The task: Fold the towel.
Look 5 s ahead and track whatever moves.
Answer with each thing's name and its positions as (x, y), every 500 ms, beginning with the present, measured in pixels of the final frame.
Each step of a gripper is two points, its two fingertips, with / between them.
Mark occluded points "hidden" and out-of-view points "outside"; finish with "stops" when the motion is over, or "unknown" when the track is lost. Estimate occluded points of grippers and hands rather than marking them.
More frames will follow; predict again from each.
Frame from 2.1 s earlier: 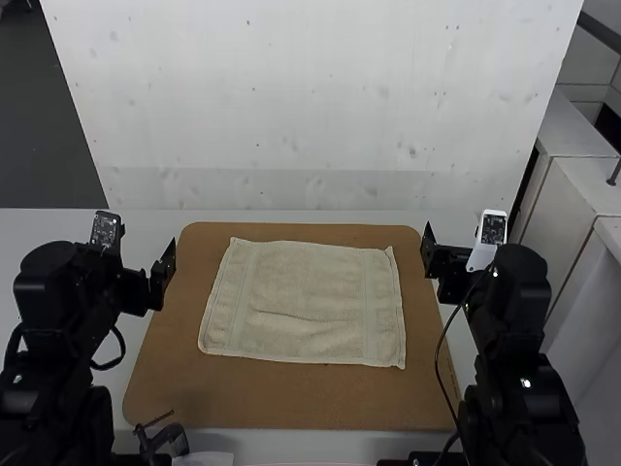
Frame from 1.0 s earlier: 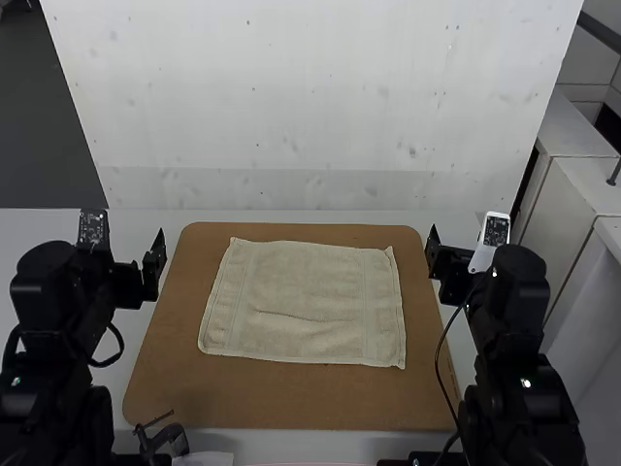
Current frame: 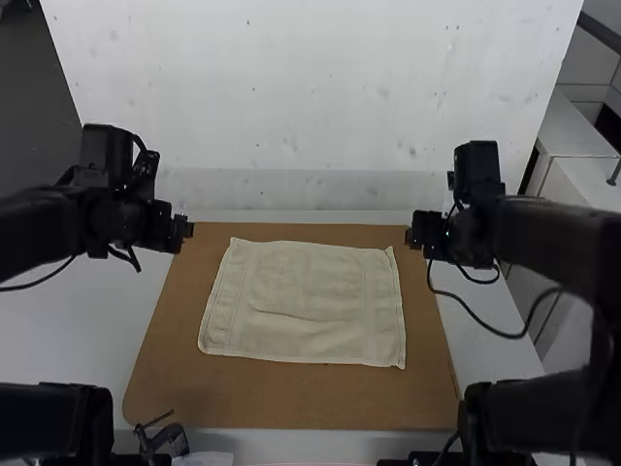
beige towel: (306, 301) (306, 301) (306, 301) (306, 301) (306, 301) (306, 301) (306, 301) (306, 292) (307, 277) (305, 249) (304, 243)
left gripper: (193, 226)/(148, 217) (200, 219)/(157, 211) (202, 222)/(160, 214) (209, 231)/(170, 222) (220, 238)/(188, 230) (228, 244)/(208, 239) (235, 249)/(228, 247) (237, 237)/(232, 235) (238, 213)/(233, 211) (237, 182)/(232, 180) (231, 189)/(226, 187)
right gripper: (407, 238)/(448, 243) (390, 249)/(428, 254) (379, 261)/(414, 266) (382, 261)/(403, 263) (383, 258)/(390, 258) (383, 258)/(390, 258) (383, 258)/(390, 258) (380, 243)/(386, 244) (375, 219)/(381, 219) (373, 194)/(379, 195) (374, 196)/(380, 197)

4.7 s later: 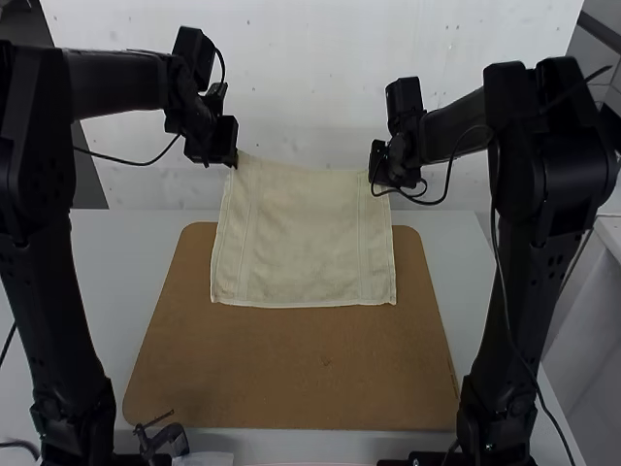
beige towel: (304, 237) (304, 247) (303, 255) (303, 265) (302, 275) (302, 277) (302, 277) (304, 283) (304, 284) (304, 284) (317, 283)
left gripper: (237, 169)/(232, 167) (227, 203)/(222, 201) (219, 219)/(215, 217) (215, 240)/(210, 238) (215, 261)/(210, 259) (221, 259)/(216, 257) (224, 255)/(219, 254) (233, 259)/(203, 249) (218, 208)/(178, 199) (212, 194)/(171, 186) (210, 196)/(169, 188)
right gripper: (373, 184)/(378, 185) (376, 204)/(381, 205) (382, 222)/(388, 223) (390, 244)/(396, 245) (389, 263)/(395, 263) (385, 269)/(391, 270) (382, 262)/(388, 263) (378, 256)/(408, 259) (377, 261)/(412, 266) (378, 285)/(401, 285) (393, 287)/(408, 285)

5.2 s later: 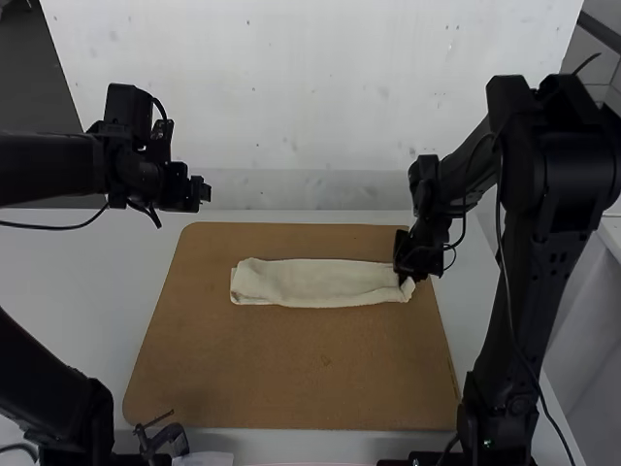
beige towel: (323, 282) (385, 271) (390, 270) (376, 270) (363, 270) (357, 270) (356, 270) (352, 268) stops
left gripper: (210, 197)/(169, 189) (211, 194)/(169, 186) (212, 200)/(170, 192) (208, 200)/(166, 193) (205, 201)/(163, 193) (203, 202)/(161, 194) (203, 204)/(160, 197) (203, 203)/(160, 195) (203, 203)/(160, 195) (201, 201)/(159, 193) (200, 191)/(156, 184)
right gripper: (400, 285)/(412, 282) (465, 263)/(475, 261) (455, 248)/(466, 245) (395, 252)/(416, 248) (335, 256)/(366, 251) (314, 259)/(341, 256) (319, 260)/(333, 263) (305, 260)/(315, 261) (299, 276)/(310, 277) (300, 263)/(318, 264) (330, 204)/(370, 205)

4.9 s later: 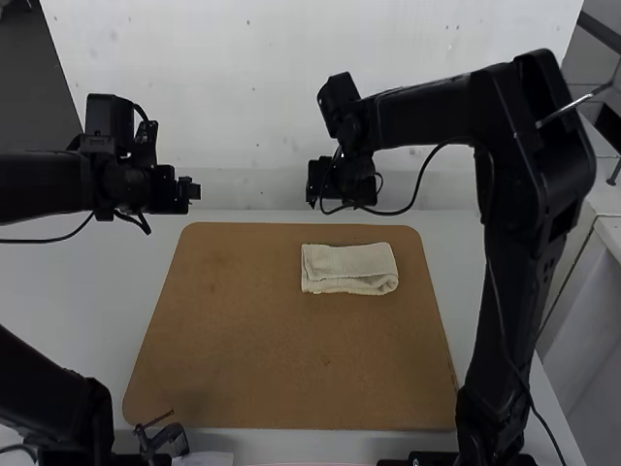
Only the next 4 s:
left gripper: (200, 192)/(156, 185) (198, 186)/(153, 180) (203, 170)/(158, 161) (204, 154)/(157, 143) (181, 141)/(128, 131) (149, 146)/(91, 141) (164, 198)/(111, 188) (176, 239)/(127, 225) (178, 239)/(129, 225)
right gripper: (312, 209)/(352, 208) (398, 186)/(440, 192) (413, 203)/(456, 211) (425, 212)/(471, 223) (437, 199)/(487, 212) (438, 203)/(488, 213) (435, 211)/(486, 221) (433, 217)/(483, 227) (433, 217)/(483, 227)

